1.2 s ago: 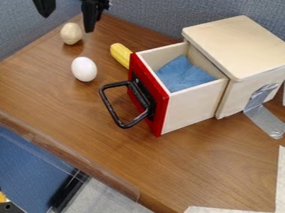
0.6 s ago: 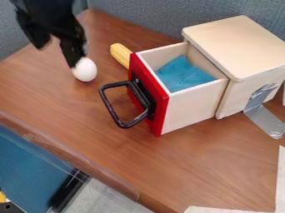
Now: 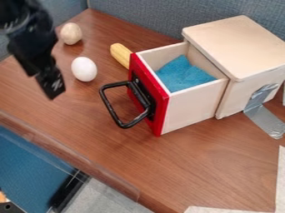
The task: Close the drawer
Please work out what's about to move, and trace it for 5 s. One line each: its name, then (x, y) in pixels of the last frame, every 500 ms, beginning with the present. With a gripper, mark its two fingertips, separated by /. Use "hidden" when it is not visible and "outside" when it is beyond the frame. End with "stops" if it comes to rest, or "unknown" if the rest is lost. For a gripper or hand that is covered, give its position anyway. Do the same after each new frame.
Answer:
wooden drawer with red front: (171, 88) (171, 88) (171, 88) (171, 88) (171, 88) (180, 85) (189, 82) (202, 79) (214, 76) (219, 74) (224, 72)
blue cloth: (185, 76) (185, 76) (185, 76) (185, 76) (185, 76) (193, 74) (203, 71) (215, 68) (226, 65) hidden hidden
black robot gripper: (30, 76)/(52, 99) (24, 91)/(45, 115) (39, 98)/(60, 121) (49, 108)/(69, 132) (61, 113)/(79, 135) (77, 106)/(96, 125) (93, 102)/(114, 119) (110, 103)/(132, 119) (127, 104)/(151, 119) (140, 95)/(164, 111) (153, 87)/(177, 103)

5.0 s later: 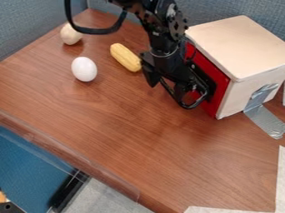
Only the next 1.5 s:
black robot gripper: (153, 87)/(177, 103) (123, 77)/(149, 94) (94, 68)/(121, 86) (70, 60)/(98, 80)

